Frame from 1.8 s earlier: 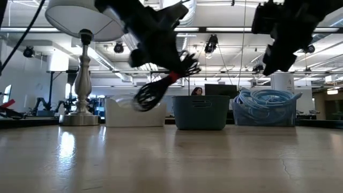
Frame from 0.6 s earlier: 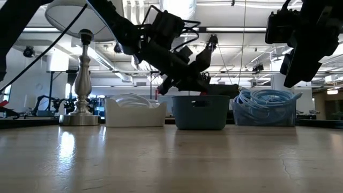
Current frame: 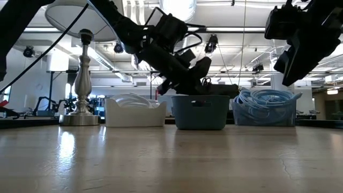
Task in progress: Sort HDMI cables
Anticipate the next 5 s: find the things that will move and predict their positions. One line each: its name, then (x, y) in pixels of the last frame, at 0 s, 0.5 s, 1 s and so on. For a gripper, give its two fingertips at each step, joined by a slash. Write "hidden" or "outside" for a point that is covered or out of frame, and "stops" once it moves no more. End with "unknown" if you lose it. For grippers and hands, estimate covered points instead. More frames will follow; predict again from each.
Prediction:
robot's left gripper: (202, 95)/(204, 94) (199, 97)/(206, 94) (209, 65)/(214, 60) (182, 1)/outside (125, 0)/outside (119, 25)/(121, 22) outside outside outside (71, 8)/outside (75, 17)/(68, 9)
robot's right gripper: (290, 80)/(286, 84) (284, 66)/(278, 70) (272, 38)/(265, 42) (262, 15)/(257, 19) (263, 14)/(256, 20) (261, 14)/(257, 19) outside/(258, 1) outside stops

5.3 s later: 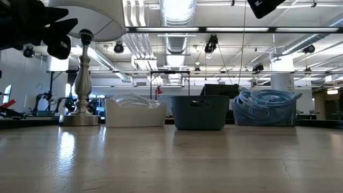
robot's right gripper: outside outside outside/(260, 1) (295, 15)/(288, 22) (302, 9)/(295, 15) (304, 31)/(296, 37) (307, 31)/(300, 35) (308, 43)/(298, 46) stops

